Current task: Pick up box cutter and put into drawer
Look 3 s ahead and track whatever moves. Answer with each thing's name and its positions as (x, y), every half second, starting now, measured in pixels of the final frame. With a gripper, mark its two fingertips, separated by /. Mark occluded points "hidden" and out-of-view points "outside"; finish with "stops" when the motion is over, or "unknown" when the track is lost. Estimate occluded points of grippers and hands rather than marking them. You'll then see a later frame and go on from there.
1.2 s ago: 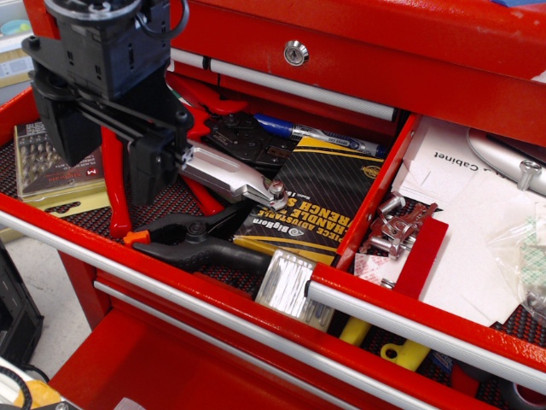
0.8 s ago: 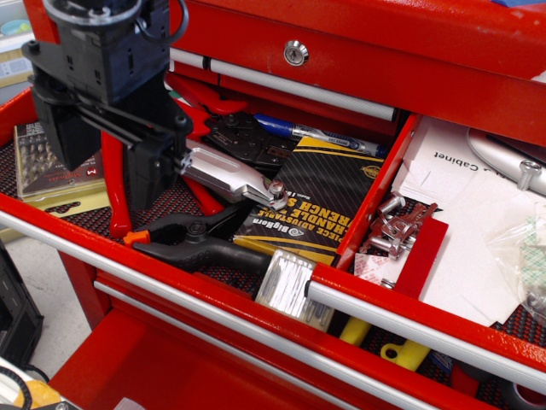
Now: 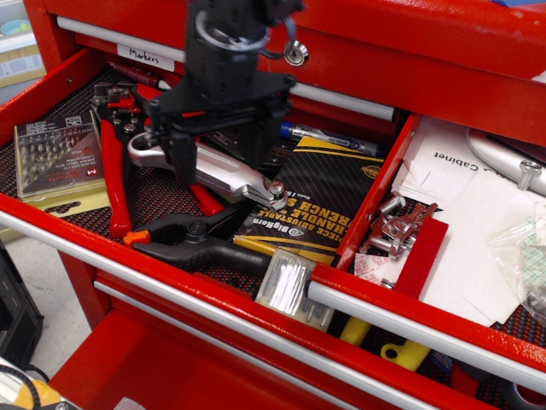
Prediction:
silver box cutter: (207, 171) (207, 171) (207, 171) (206, 171) (230, 164) (308, 149) (423, 171)
black robot gripper: (187, 183)/(253, 167) (186, 161)/(243, 135) (182, 176)/(239, 149) (183, 197)/(234, 168) (206, 187)/(246, 169) (281, 174)/(317, 158) (390, 200)/(429, 179)

